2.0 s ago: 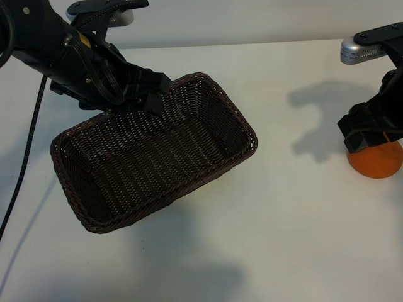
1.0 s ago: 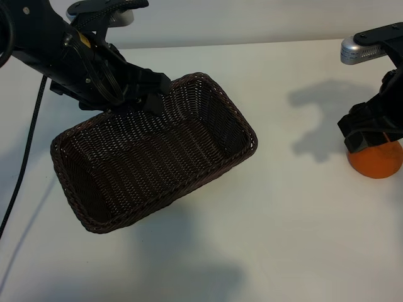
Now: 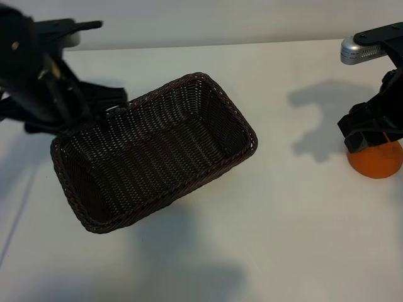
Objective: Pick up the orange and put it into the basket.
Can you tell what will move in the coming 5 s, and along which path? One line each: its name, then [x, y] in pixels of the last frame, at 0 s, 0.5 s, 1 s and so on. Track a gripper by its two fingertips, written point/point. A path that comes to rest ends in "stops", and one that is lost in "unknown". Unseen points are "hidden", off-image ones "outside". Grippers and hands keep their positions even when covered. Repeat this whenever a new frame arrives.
dark brown wicker basket: [153, 153] [153, 153] [153, 153] [153, 153] [160, 156] [170, 160] [169, 158] [177, 144] [203, 118] [229, 117] [232, 125]
robot's left gripper: [67, 128]/[102, 124] [37, 160]/[73, 150] [48, 194]/[79, 181] [69, 200]/[98, 188] [82, 201]/[103, 192] [87, 195]/[107, 187] [82, 166]/[97, 158] [95, 148]/[109, 139] [115, 107]/[128, 98] [157, 124]/[169, 117] [158, 134]/[171, 126]

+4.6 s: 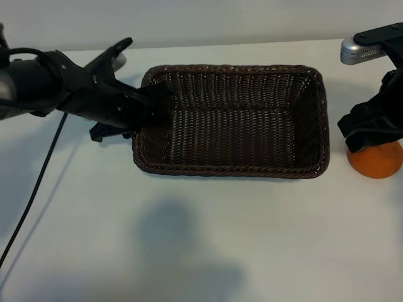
dark brown wicker basket: [232, 121] [232, 125] [233, 135] stops
robot's left gripper: [157, 126]/[170, 119] [158, 134]/[170, 126] [159, 139]/[174, 131] [149, 139]/[178, 125] [115, 131]/[147, 121] [84, 89]/[119, 84] outside/[22, 75] outside outside outside outside

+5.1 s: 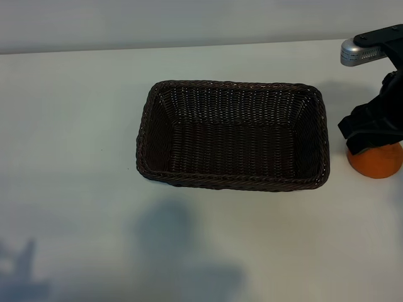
orange: [375, 154] [375, 154] [375, 154] [375, 154] [375, 154] [377, 150] [388, 122] [400, 91] [341, 105] [288, 120] [271, 134]
robot's right gripper: [353, 148]/[384, 139] [354, 148]/[384, 139] [362, 129]/[395, 123] [374, 136]/outside [362, 142]/[392, 143] [367, 155]/[378, 156] [381, 141]/[386, 141] outside [361, 89]/[366, 88] [284, 109]/[289, 107] [268, 139]/[271, 138]

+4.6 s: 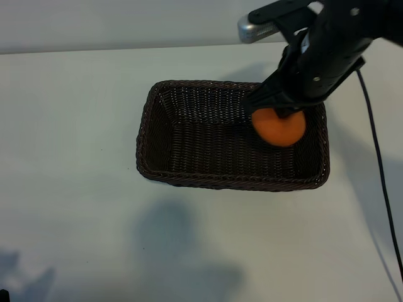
orange: [279, 122] [269, 137] [259, 152] stops
robot's right gripper: [279, 111]/[284, 109] [267, 146]/[271, 144] [253, 140]/[271, 133] [244, 100]/[274, 88] [339, 52]/[372, 48] [402, 41]/outside outside outside outside outside outside

